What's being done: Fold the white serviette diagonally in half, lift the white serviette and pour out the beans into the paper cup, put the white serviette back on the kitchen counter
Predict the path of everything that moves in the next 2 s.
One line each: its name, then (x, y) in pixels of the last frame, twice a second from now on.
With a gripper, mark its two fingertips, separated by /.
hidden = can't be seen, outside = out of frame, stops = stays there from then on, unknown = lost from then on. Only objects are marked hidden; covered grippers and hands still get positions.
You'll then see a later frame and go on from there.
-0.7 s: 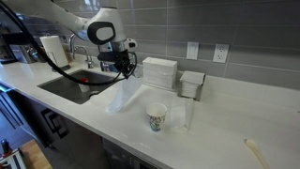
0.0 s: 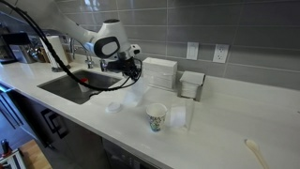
white serviette: (135, 93) (135, 92) (142, 92) (146, 93) (150, 94)
gripper: (136, 81)/(134, 81) (142, 76)/(133, 75) (142, 72)/(129, 72) (139, 68)/(125, 68) (137, 70)/(122, 67)

